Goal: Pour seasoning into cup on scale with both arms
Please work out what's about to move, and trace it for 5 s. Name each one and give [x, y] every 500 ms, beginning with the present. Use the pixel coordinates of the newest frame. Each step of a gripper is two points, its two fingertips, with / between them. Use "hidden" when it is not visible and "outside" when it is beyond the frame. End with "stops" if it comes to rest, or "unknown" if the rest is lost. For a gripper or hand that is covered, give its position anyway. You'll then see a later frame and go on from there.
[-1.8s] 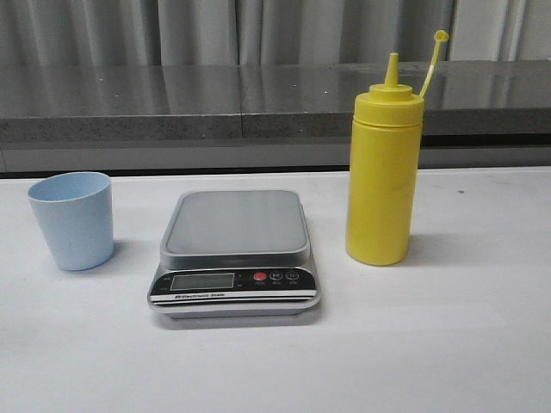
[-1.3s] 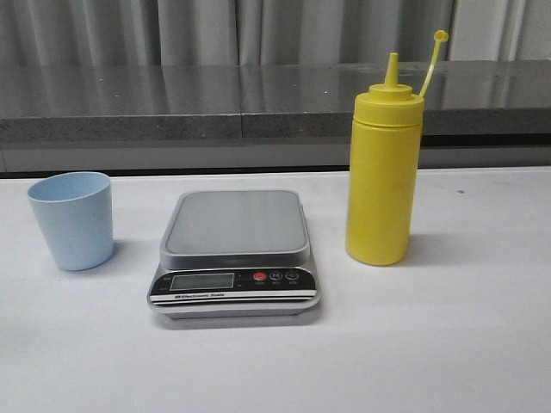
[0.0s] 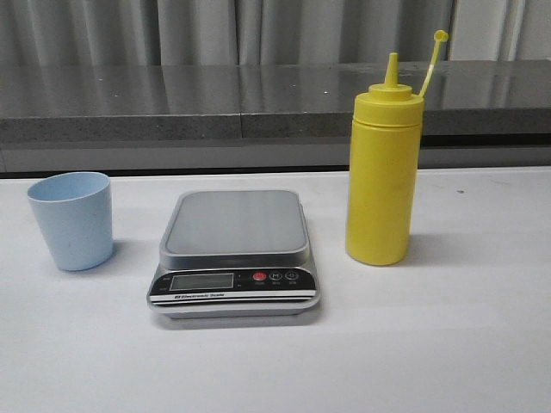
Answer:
robot's left gripper: outside outside outside outside outside outside [2, 131]/[48, 128] [15, 176]/[59, 175] [28, 178]/[71, 176] [31, 188]/[73, 187] [43, 189]/[61, 189]

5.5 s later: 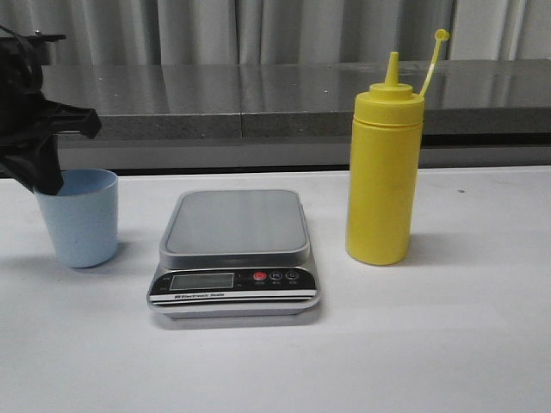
light blue cup: [79, 217] [100, 143] [177, 158] [224, 172] [231, 180] stops
robot's left gripper: [50, 189]/[52, 189] [69, 120]/[71, 120] [152, 117]/[154, 117] [207, 146]/[209, 146] [199, 145]/[219, 147] [190, 123]/[207, 125] [168, 42]/[169, 42] [97, 14]/[98, 14] outside outside outside

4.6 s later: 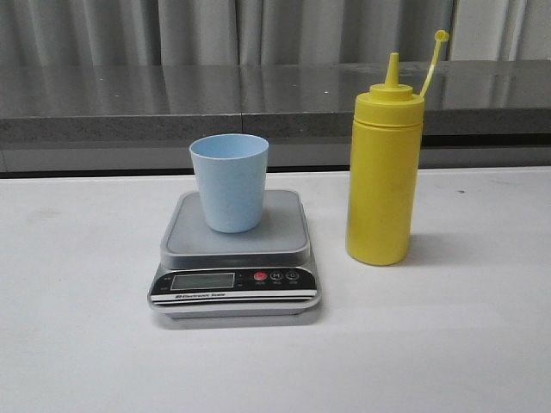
robot's right gripper: outside outside outside outside [525, 127]/outside [445, 117]/[513, 116] [393, 152]/[452, 152] [377, 181]/[432, 181] [360, 170]/[413, 172] [349, 175]/[400, 176] [353, 175]/[395, 176]

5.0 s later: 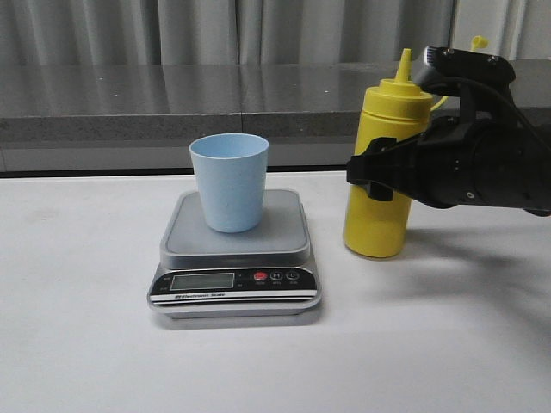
yellow squeeze bottle: [387, 164] [389, 152] [391, 140] [392, 125] [385, 93] [354, 64] [349, 69] [343, 75] [342, 68] [355, 2] [405, 33]
robot's right gripper: [353, 175]/[395, 176] [353, 165]/[396, 167] [356, 151]/[399, 149] [375, 146]/[412, 125] [378, 119]/[399, 79] [351, 86]/[354, 36] [361, 103]/[348, 56] [350, 100]/[333, 53] [342, 97]/[342, 48] outside [374, 43]/[419, 17]

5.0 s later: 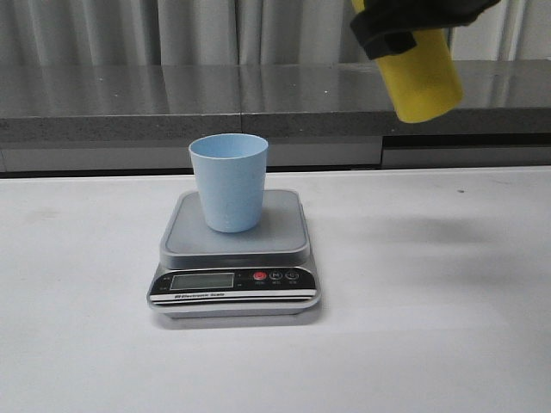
yellow squeeze bottle: [406, 34] [404, 80] [401, 127] [398, 173] [402, 176] [406, 179] [411, 182] stops
robot's right gripper: [376, 46]/[420, 21] [378, 113]/[419, 97] [380, 146]/[419, 140] [367, 188]/[403, 181] [358, 180]/[403, 173] [365, 195]/[411, 188] [403, 190]/[457, 181] [488, 168]/[519, 170] outside outside outside

